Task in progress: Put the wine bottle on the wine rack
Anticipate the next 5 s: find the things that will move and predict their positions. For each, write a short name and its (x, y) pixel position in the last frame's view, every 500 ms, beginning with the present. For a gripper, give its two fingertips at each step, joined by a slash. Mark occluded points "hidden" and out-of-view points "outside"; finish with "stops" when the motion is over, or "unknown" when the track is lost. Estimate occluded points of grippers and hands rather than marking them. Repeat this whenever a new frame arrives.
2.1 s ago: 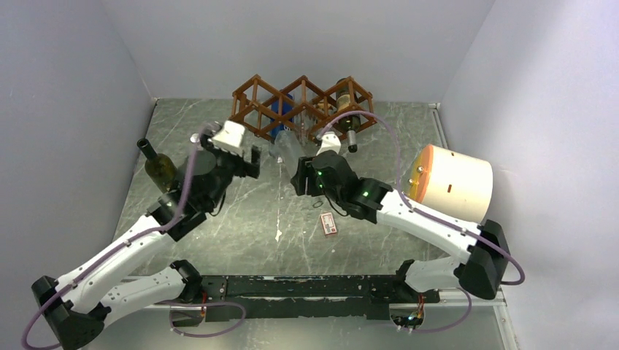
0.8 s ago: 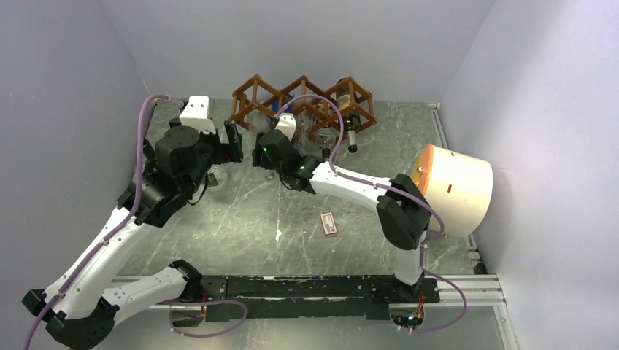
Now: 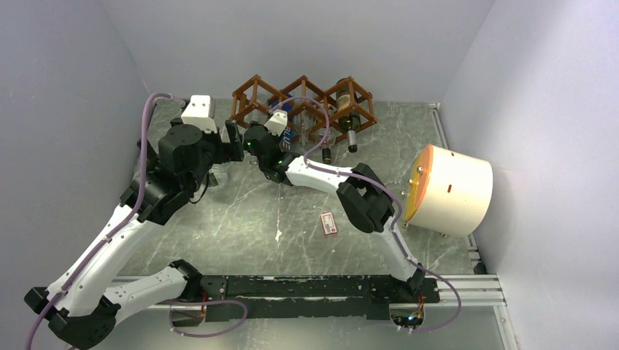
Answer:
wide clear bottle with label: (208, 168) (208, 168) (208, 168) (208, 168) (208, 168) (208, 169) (211, 171) (221, 177) (239, 188) (258, 197) (263, 199)
robot's left gripper: (207, 133)/(240, 135) (211, 134)/(243, 136) (212, 135)/(245, 138) (204, 128)/(238, 129) (176, 116)/(212, 116) (178, 115)/(214, 116) (183, 116)/(219, 118) (190, 117)/(226, 119) (233, 133)/(264, 134) (234, 172)/(260, 168) (237, 189)/(260, 182)
robot's right gripper: (248, 136)/(263, 140) (248, 127)/(263, 131) (247, 127)/(269, 133) (251, 113)/(272, 118) (213, 138)/(231, 130) (193, 154)/(207, 141) (194, 150)/(200, 143) (222, 170)/(228, 163) (256, 193)/(263, 187) (289, 221)/(295, 214) (295, 229)/(300, 223)

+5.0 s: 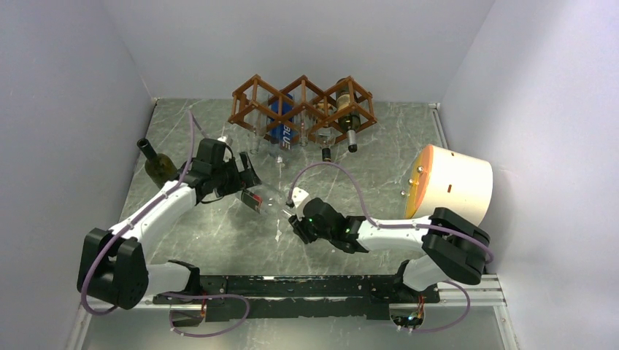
wide clear bottle with label: (263, 199) (265, 200) (264, 200) (262, 200) (261, 199) (262, 201) (267, 208) (279, 171) (305, 111) (328, 91) (329, 90)
robot's left gripper: (237, 190)/(260, 182) (238, 189)/(261, 181) (238, 191)/(261, 183) (238, 191)/(260, 183) (238, 188)/(257, 181) (236, 189)/(256, 180) (229, 175)/(251, 166) (205, 153)/(230, 145) (194, 153)/(221, 145) (197, 158)/(224, 151) (198, 160)/(225, 153)
robot's right gripper: (295, 230)/(300, 223) (298, 235)/(304, 229) (286, 232)/(293, 223) (280, 228)/(287, 220) (280, 225)/(286, 219) (281, 225)/(287, 219) (292, 232)/(297, 226) (294, 214)/(300, 208) (314, 128)/(324, 127) (327, 113)/(336, 115) (320, 116)/(328, 118)

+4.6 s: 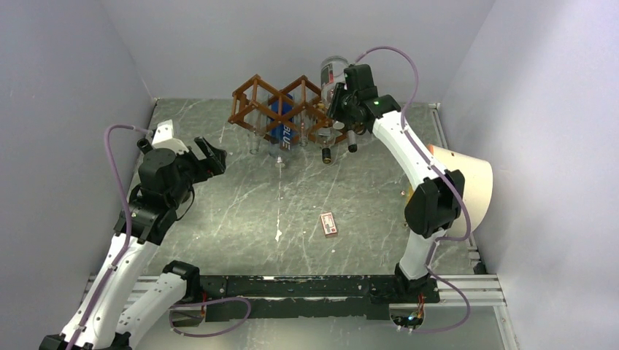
dark green wine bottle: (164, 174) (164, 174) (164, 174) (164, 174) (164, 174) (164, 174) (164, 174) (195, 172) (234, 180) (257, 196) (261, 207)
robot's left gripper: (197, 158)/(224, 152) (198, 160)/(225, 153) (199, 160)/(225, 154) (192, 158)/(221, 150) (159, 142)/(191, 128) (116, 143)/(146, 121) (136, 152)/(149, 143) (176, 144)/(185, 141) (233, 147)/(241, 151) (253, 164)/(258, 170) (254, 158)/(265, 175)
robot's right gripper: (327, 114)/(336, 116) (320, 117)/(328, 119) (318, 112)/(333, 117) (328, 94)/(348, 100) (338, 108)/(359, 109) (339, 122)/(359, 121) (338, 127)/(358, 126) (333, 132)/(353, 129) (291, 167)/(307, 151) (252, 188)/(264, 169) (253, 180)/(254, 177)

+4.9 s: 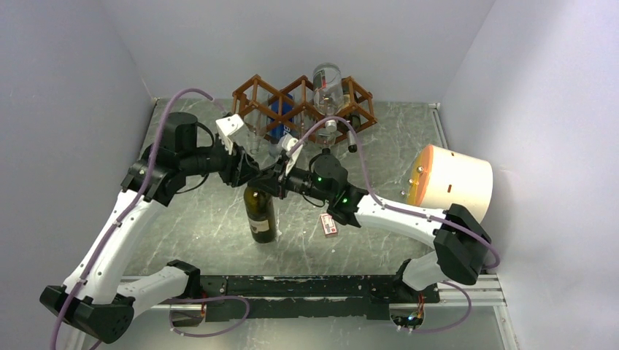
dark green wine bottle: (259, 208) (273, 200) (277, 175) (278, 172) (281, 164) (273, 166) (259, 180) (254, 185) (252, 186) (255, 179) (268, 158)
robot's left gripper: (255, 161)/(263, 174) (251, 155)/(265, 181) (267, 170)/(277, 193) (282, 180)/(284, 206) (289, 179)/(291, 203) (258, 141)/(270, 168) (245, 154)/(249, 177) (245, 164)/(244, 184) (245, 163)/(244, 182) (243, 164)/(243, 184) (243, 154)/(247, 177)
robot's right gripper: (252, 177)/(253, 175) (267, 173)/(271, 168) (285, 148)/(290, 143) (285, 145)/(290, 140) (292, 144)/(296, 139) (312, 174)/(328, 150) (302, 175)/(319, 151) (287, 203)/(301, 182) (282, 213)/(293, 196) (282, 210)/(286, 204) (295, 191)/(301, 185)

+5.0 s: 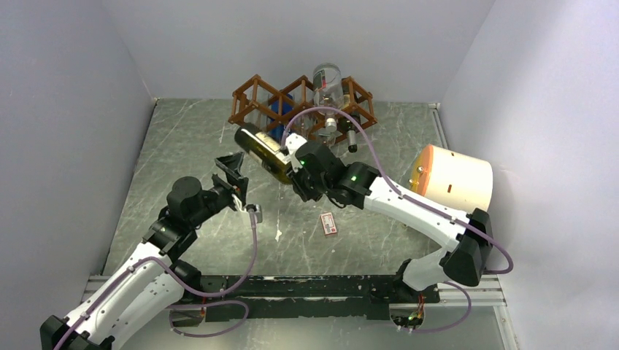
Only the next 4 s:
dark green wine bottle: (269, 156) (282, 115) (286, 87) (280, 96) stops
robot's left gripper: (243, 153)/(247, 177) (231, 122)/(256, 148) (195, 110)/(225, 108) (193, 115)/(223, 113) (194, 115)/(224, 113) (197, 118)/(226, 115) (207, 114)/(236, 115) (209, 140)/(237, 142) (161, 125)/(196, 130)
robot's right gripper: (296, 188)/(302, 182) (292, 136)/(300, 134) (278, 127)/(285, 128) (268, 128)/(275, 130) (264, 125)/(276, 131) (272, 124)/(290, 133) (307, 133)/(326, 138) (373, 146)/(400, 155) (417, 138)/(445, 151)

